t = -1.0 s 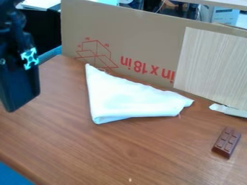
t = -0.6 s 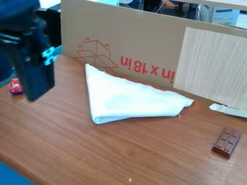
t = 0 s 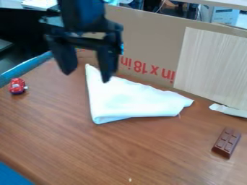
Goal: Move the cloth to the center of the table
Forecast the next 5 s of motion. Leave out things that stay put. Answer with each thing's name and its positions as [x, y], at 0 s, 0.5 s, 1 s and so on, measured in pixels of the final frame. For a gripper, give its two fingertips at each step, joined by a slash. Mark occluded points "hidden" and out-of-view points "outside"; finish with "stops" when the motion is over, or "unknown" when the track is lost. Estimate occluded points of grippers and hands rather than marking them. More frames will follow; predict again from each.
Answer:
white folded cloth: [128, 98] [128, 98] [128, 98] [128, 98] [126, 100] [121, 104] [117, 109] [109, 120] [101, 132] [99, 135] [110, 122]
black robot gripper: [68, 74]/[105, 82] [105, 66]/[138, 71] [118, 72]/[144, 76] [119, 82]/[142, 86] [116, 90]/[138, 96] [110, 97]/[131, 103] [104, 104]/[124, 110] [95, 113]/[115, 122] [87, 122]/[106, 133] [86, 124]/[105, 135] [96, 115]/[118, 123]

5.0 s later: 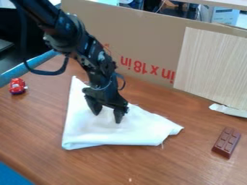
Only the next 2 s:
white folded cloth: [110, 122] [122, 113] [129, 109] [127, 112] [115, 123]
black robot gripper: [96, 115]/[118, 123] [110, 107]/[133, 112] [121, 97]/[144, 101] [120, 102]/[143, 107] [109, 113]/[131, 119]

